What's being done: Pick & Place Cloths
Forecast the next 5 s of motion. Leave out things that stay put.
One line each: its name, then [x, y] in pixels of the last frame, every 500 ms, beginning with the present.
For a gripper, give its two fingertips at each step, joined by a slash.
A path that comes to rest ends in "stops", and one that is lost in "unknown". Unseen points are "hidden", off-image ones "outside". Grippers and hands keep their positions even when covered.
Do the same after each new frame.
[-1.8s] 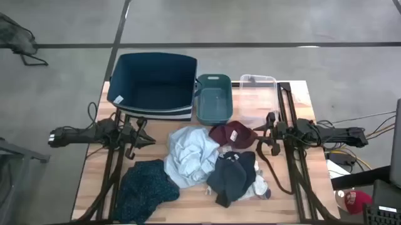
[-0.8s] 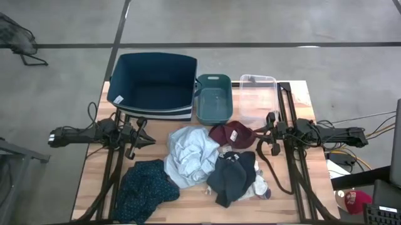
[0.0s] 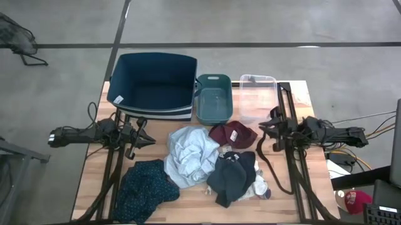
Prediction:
dark blue cap: [231, 179] [231, 179] [231, 179] [230, 180] [230, 180] [229, 181] [224, 173] [208, 161] [197, 135] [193, 103] [190, 70]
robot's right gripper: [259, 126]/[259, 124] [257, 130]/[256, 128] [247, 153]/[244, 146] [231, 174]/[229, 163] [222, 182]/[221, 172] [222, 178]/[222, 177] [217, 168]/[217, 168] [207, 153]/[207, 153] [197, 129]/[197, 128] [191, 83]/[192, 83] [194, 51]/[194, 50]

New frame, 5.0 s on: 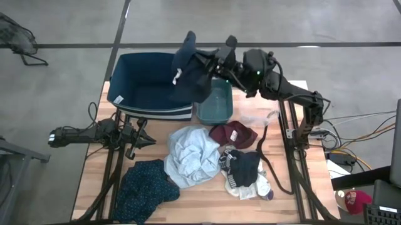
dark blue cap: [190, 70] [181, 66] [167, 67] [174, 86] [175, 89] [187, 75] [227, 60] [238, 77] [245, 84] [230, 82] [246, 79]
robot's right gripper: [194, 51]/[194, 50] [181, 43]/[181, 43] [168, 42]/[168, 42] [170, 74]/[170, 74] [172, 84]/[172, 83] [194, 57]/[194, 57] [230, 47]/[231, 46] [250, 56]/[251, 56] [247, 63]/[247, 63] [221, 71]/[221, 70] [256, 66]/[256, 65]

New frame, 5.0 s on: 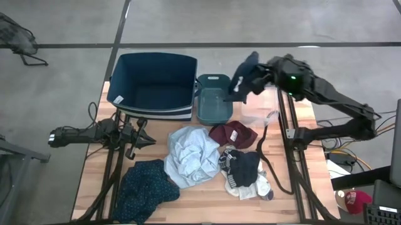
dark blue cap: [246, 79] [257, 89] [256, 98] [255, 102] [255, 104] [255, 104] [256, 104] [256, 104] [256, 104] [256, 104] hidden
navy patterned socks: [240, 167] [240, 167] [240, 167] [240, 167] [240, 167] [240, 167] [240, 167] [240, 167] [239, 167] [238, 154] [240, 128]
robot's right gripper: [256, 66]/[256, 65] [266, 75]/[267, 75] [257, 88]/[257, 87] [254, 94]/[260, 91] [246, 101]/[254, 96] [241, 132]/[244, 122] [239, 160]/[240, 150] [238, 165]/[240, 157] [236, 162]/[236, 161] [231, 148]/[231, 148] [240, 108]/[240, 108]

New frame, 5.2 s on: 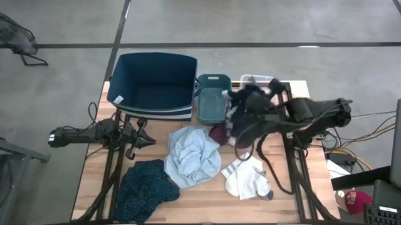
navy patterned socks: [242, 116] [259, 82] [259, 92] [258, 99] [258, 102] stops
robot's right gripper: [248, 92]/[248, 91] [272, 57]/[273, 56] [267, 62]/[267, 62] [264, 83]/[265, 83] [263, 96]/[263, 96] [258, 95]/[261, 92] [242, 105]/[248, 96] [233, 133]/[235, 124] [227, 138]/[232, 128] [228, 140]/[234, 130] [232, 144]/[235, 137]

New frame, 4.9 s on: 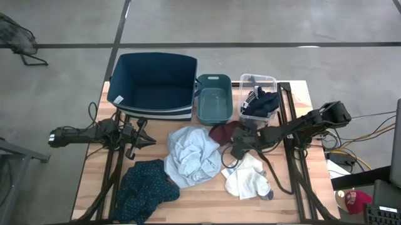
maroon cap: [233, 134] [232, 136] [232, 136] [232, 136] [232, 136] [233, 136] [233, 136] [233, 137] [236, 130] [241, 119] [247, 109]
robot's right gripper: [232, 142]/[236, 134] [231, 151]/[231, 151] [223, 156]/[223, 156] [221, 148]/[222, 146] [219, 144]/[226, 135] [217, 149]/[224, 139] [219, 139]/[227, 132] [223, 140]/[225, 138] [222, 138]/[223, 138] [231, 123]/[231, 123] [258, 91]/[258, 91]

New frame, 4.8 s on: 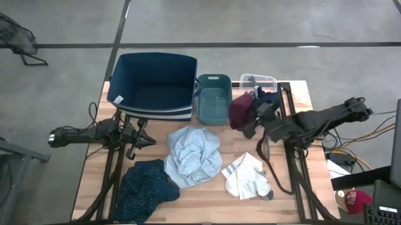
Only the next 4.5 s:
maroon cap: [244, 112] [251, 104] [258, 97] [258, 102] [259, 97] [258, 97] [259, 99] stops
robot's right gripper: [245, 106]/[245, 106] [272, 76]/[272, 75] [267, 82]/[268, 82] [259, 101]/[259, 101] [253, 95]/[255, 95] [251, 94]/[258, 89] [239, 116]/[245, 108] [229, 134]/[232, 126] [224, 140]/[225, 133] [222, 137]/[222, 137]

